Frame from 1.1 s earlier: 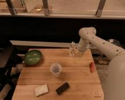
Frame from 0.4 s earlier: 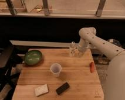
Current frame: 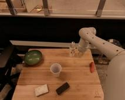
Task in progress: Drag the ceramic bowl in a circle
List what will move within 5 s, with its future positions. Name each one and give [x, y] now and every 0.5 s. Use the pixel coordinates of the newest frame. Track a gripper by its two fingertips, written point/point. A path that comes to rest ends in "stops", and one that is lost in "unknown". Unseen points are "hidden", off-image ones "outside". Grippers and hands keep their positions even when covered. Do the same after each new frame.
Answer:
robot's right gripper: [79, 57]/[80, 58] [79, 57]/[80, 58] [79, 57]/[80, 58] [71, 56]/[75, 57] [60, 55]/[71, 56] [52, 54]/[64, 55] [51, 53]/[63, 54] [43, 53]/[54, 54] [37, 56]/[48, 56] [35, 59]/[45, 58] [40, 59]/[44, 59]

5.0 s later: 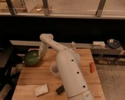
green ceramic bowl: [33, 58] [39, 58] [42, 58] [37, 58] [40, 59] [44, 60] [42, 61] [38, 61] [39, 63] [44, 59] [40, 58]
robot's right gripper: [40, 59]/[44, 59] [47, 59]/[48, 59] [52, 56]/[53, 56] [46, 55]/[47, 55] [46, 59]/[47, 59] [53, 59]/[54, 59] [52, 55]/[53, 55] [47, 57]/[47, 57] [49, 61]/[49, 61] [55, 57]/[56, 57] [50, 55]/[51, 55]

